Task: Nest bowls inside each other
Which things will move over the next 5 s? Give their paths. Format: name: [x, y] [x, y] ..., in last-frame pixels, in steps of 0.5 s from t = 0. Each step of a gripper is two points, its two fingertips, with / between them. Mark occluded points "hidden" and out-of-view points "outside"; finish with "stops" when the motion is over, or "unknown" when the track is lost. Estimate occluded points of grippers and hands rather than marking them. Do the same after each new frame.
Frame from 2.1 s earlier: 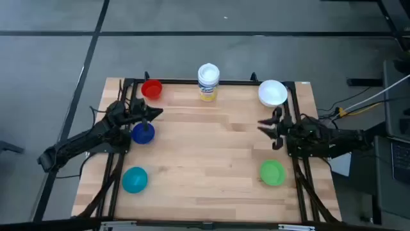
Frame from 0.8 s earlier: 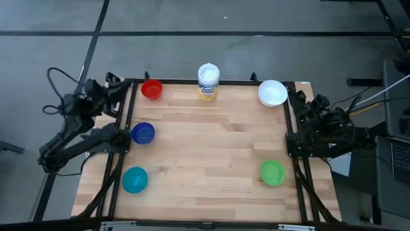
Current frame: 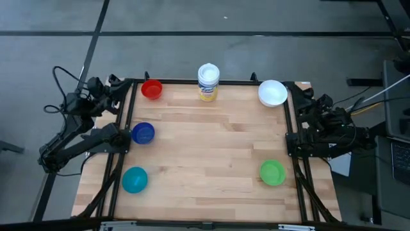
green bowl: [272, 173] [272, 173] [272, 173] [272, 173] [272, 173] [272, 173] [272, 173] [273, 173] [271, 171] [261, 160] [246, 129]
robot's left gripper: [133, 79]/[133, 80] [134, 81]/[134, 82] [145, 89]/[145, 89] [158, 110]/[158, 110] [163, 99]/[163, 99] [162, 98]/[163, 99] [163, 98]/[163, 99] [163, 98]/[163, 99] [163, 99]/[163, 99] [163, 99]/[163, 100] [165, 95]/[165, 96]
robot's right gripper: [294, 88]/[294, 86] [295, 90]/[295, 89] [289, 94]/[289, 93] [280, 123]/[281, 122] [268, 156]/[270, 153] [270, 167]/[272, 165] [276, 164]/[279, 162] [273, 163]/[276, 160] [270, 162]/[274, 160] [269, 157]/[270, 156] [252, 119]/[252, 119]

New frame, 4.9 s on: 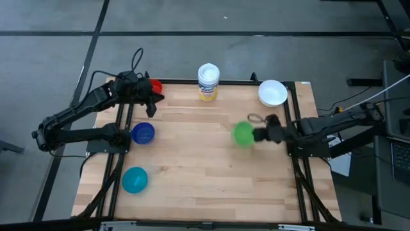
green bowl: [244, 134] [254, 107] [264, 86] [273, 86] [275, 88] [274, 90] stops
robot's left gripper: [164, 97]/[165, 97] [166, 93]/[166, 94] [166, 92]/[166, 93] [166, 92]/[166, 93] [166, 93]/[167, 94] [166, 93]/[167, 94] [163, 85]/[163, 86] [156, 83]/[157, 83] [155, 98]/[158, 100] [153, 97]/[156, 100] [154, 93]/[158, 95]
robot's right gripper: [252, 130]/[253, 130] [264, 88]/[264, 88] [275, 90]/[275, 90] [284, 91]/[284, 91] [286, 91]/[286, 91] [281, 89]/[285, 90] [267, 77]/[270, 78] [259, 48]/[260, 46] [244, 42]/[244, 38] [230, 39]/[230, 35] [234, 33]/[233, 29]

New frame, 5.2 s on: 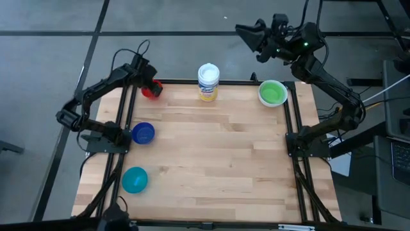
red bowl: [152, 89] [152, 89] [152, 89] [164, 91] [175, 93] [182, 100] [196, 108] [207, 114] stops
robot's left gripper: [156, 84]/[160, 87] [155, 95]/[158, 98] [156, 95]/[159, 98] [159, 98]/[161, 100] [177, 95]/[177, 95] [168, 104]/[168, 104] [181, 116]/[181, 116] [189, 117]/[189, 117] stops
robot's right gripper: [236, 29]/[236, 26] [237, 28]/[236, 25] [237, 28]/[236, 25] [236, 29]/[235, 27] [231, 39]/[231, 37] [216, 66]/[214, 63] [220, 85]/[215, 82] [224, 103]/[216, 100] [229, 92]/[221, 88] [228, 104]/[220, 101] [226, 111]/[218, 109]

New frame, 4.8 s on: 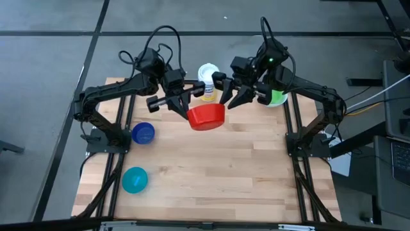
red bowl: [206, 117] [208, 117] [209, 117] [214, 124] [228, 110] [251, 91] [262, 88] [271, 87] [270, 89] stops
robot's left gripper: [188, 119]/[188, 119] [191, 119]/[191, 119] [192, 118]/[191, 119] [197, 112]/[189, 115] [196, 46]/[193, 51] [190, 42]/[189, 46] [190, 46]/[189, 49] [193, 50]/[191, 53] stops
robot's right gripper: [229, 109]/[221, 106] [224, 111]/[218, 109] [224, 113]/[224, 112] [230, 117]/[230, 117] [219, 116]/[219, 116] [246, 94]/[246, 94] [254, 88]/[254, 88] [263, 85]/[263, 85] [264, 86]/[264, 86] [261, 86]/[266, 86] [267, 87]/[268, 87]

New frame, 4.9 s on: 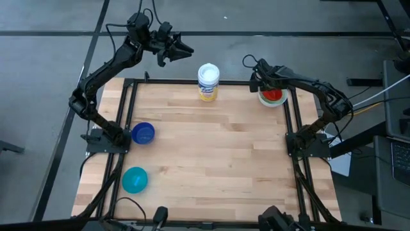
dark blue bowl: [143, 133] [143, 133] [143, 133] [143, 133] [143, 133] [143, 133] [143, 133] [149, 131] [163, 127] [177, 123] [191, 119]
robot's left gripper: [194, 51]/[192, 54] [194, 52]/[191, 55] [194, 54]/[192, 57] [190, 100]/[191, 104] [169, 136]/[172, 140] [152, 134]/[157, 139] [151, 137]/[156, 141] [151, 140]/[156, 144] [152, 141]/[154, 143] [159, 141]/[159, 141] [179, 115]/[179, 115]
robot's right gripper: [265, 87]/[268, 87] [266, 88]/[269, 87] [244, 84]/[249, 84] [208, 95]/[209, 92] [218, 107]/[215, 104] [218, 113]/[215, 109] [219, 109]/[216, 106] [221, 100]/[218, 96] stops

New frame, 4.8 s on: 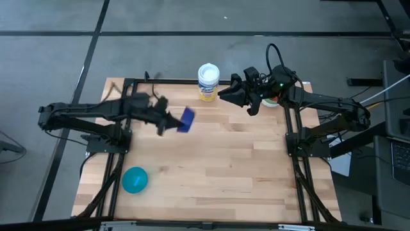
dark blue bowl: [186, 120] [199, 118] [212, 116] [223, 113] [225, 107] [230, 105] [234, 107] [233, 99] [233, 86] [232, 73] [249, 68]
robot's left gripper: [184, 125]/[184, 125] [176, 118]/[176, 118] [191, 120]/[191, 120] [204, 118]/[204, 118] [206, 111]/[206, 111] [212, 110]/[212, 110] [217, 107]/[212, 108] [216, 112]/[208, 115] [225, 126]/[218, 129] [226, 116]/[221, 118] [210, 94]/[210, 96]
robot's right gripper: [220, 97]/[218, 94] [228, 100]/[223, 94] [233, 99]/[226, 94] [245, 108]/[235, 102] [247, 111]/[238, 106] [249, 110]/[240, 105] [251, 112]/[250, 112] [253, 114]/[253, 113] [294, 106]/[294, 106] [241, 93]/[241, 93] [252, 62]/[252, 62]

